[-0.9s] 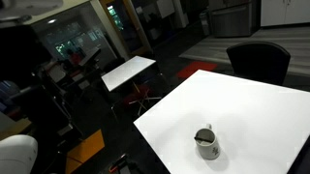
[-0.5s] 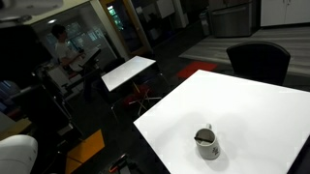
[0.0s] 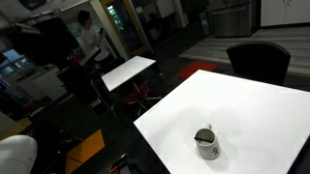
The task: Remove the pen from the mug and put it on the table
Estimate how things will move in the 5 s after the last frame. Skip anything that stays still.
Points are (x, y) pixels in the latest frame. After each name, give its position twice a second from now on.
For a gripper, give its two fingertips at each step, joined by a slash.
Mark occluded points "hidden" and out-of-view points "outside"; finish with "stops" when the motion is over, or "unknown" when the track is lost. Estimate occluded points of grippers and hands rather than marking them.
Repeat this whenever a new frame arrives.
gripper: (105, 110)/(95, 95) (142, 112)/(135, 94) (163, 134)/(155, 114) (182, 142)/(170, 123) (184, 144)/(172, 125) (188, 144)/(176, 127) (201, 144)/(190, 130) (205, 141)/(199, 133) (206, 142)/(200, 135) stops

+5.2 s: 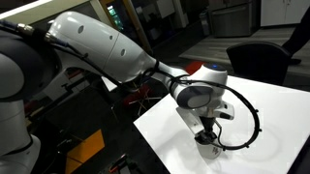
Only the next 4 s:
black pen: (204, 140) (204, 136) (198, 127) (193, 116) (188, 106) (185, 99) (184, 105) (184, 111) (184, 114)
gripper: (202, 141)/(200, 139) (202, 139)/(200, 137) (195, 127)/(193, 125) (190, 108)/(188, 107) (183, 96)/(182, 95) (182, 100)/(180, 100) (182, 110)/(181, 109) (184, 112)/(179, 109) (176, 102)/(168, 98)

